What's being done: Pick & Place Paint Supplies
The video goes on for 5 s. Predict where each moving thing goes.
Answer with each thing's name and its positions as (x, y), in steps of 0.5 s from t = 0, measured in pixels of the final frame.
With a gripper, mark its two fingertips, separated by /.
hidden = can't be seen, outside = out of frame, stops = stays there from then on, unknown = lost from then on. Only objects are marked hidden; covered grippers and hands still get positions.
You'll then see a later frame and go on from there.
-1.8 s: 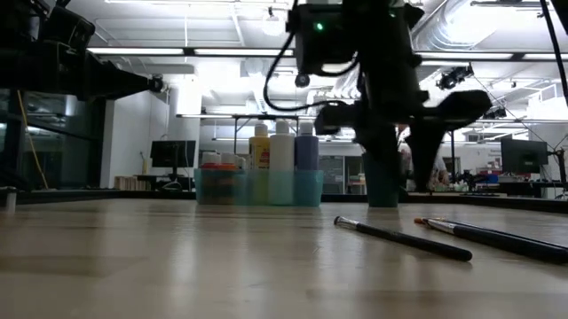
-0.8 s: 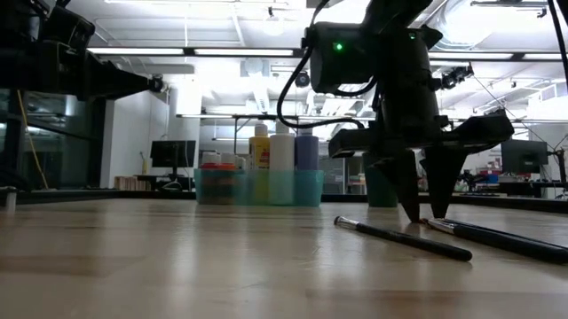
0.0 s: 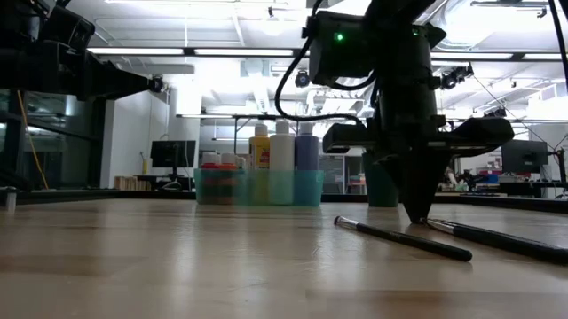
long black paintbrush with orange bristles: (497, 237) (485, 193) (394, 112) (393, 99) (381, 122) (381, 144) (373, 166) stops
black brush with long silver ferrule: (497, 240) (466, 240) stops
robot's right gripper: (416, 230)/(416, 230) (409, 165)/(409, 165) (388, 61)/(388, 61) (385, 46)/(385, 46) (369, 72)/(369, 72) (372, 99)/(372, 99) (364, 96)/(378, 96) (348, 75)/(363, 87) (357, 105)/(384, 121) (372, 165)/(401, 172) (381, 212)/(410, 215)

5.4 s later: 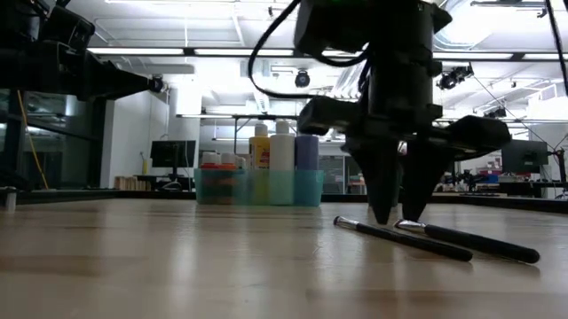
black brush with long silver ferrule: (467, 241) (476, 240) (438, 188) (380, 103) (389, 108) (384, 141) (378, 171) stops
robot's right gripper: (384, 225)/(407, 228) (393, 246)/(409, 246) (390, 203)/(390, 203) (374, 61)/(374, 61) (393, 75)/(393, 75) (384, 104)/(384, 104) (371, 112)/(379, 111) (336, 84)/(353, 89) (314, 33)/(326, 57) (329, 111)/(346, 120) (331, 190)/(351, 194)

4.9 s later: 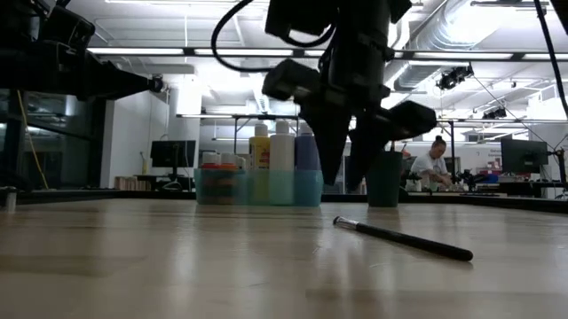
black brush with short silver ferrule: (403, 238) (403, 238) (403, 238) (395, 235) (360, 144) (352, 93) (371, 105) (385, 116) (377, 121) (383, 138) (382, 154)
robot's right gripper: (329, 181)/(348, 185) (325, 210)/(348, 214) (322, 235)/(344, 237) (339, 238)/(340, 238) (312, 110)/(312, 110) (376, 37)/(376, 37) (410, 67)/(410, 67) (377, 82)/(377, 82) (375, 90)/(376, 90) (380, 104)/(381, 105) (370, 106)/(380, 108)

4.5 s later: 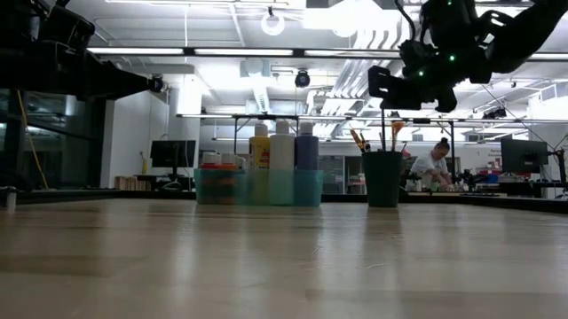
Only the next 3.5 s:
black brush with short silver ferrule: (383, 138) (382, 154) (380, 169) stops
robot's right gripper: (380, 104)/(381, 105) (370, 106)/(380, 108) (365, 47)/(367, 66) (428, 37)/(419, 65) (436, 56)/(426, 77) (445, 72)/(436, 90) (443, 75)/(436, 95) (443, 75)/(436, 95)

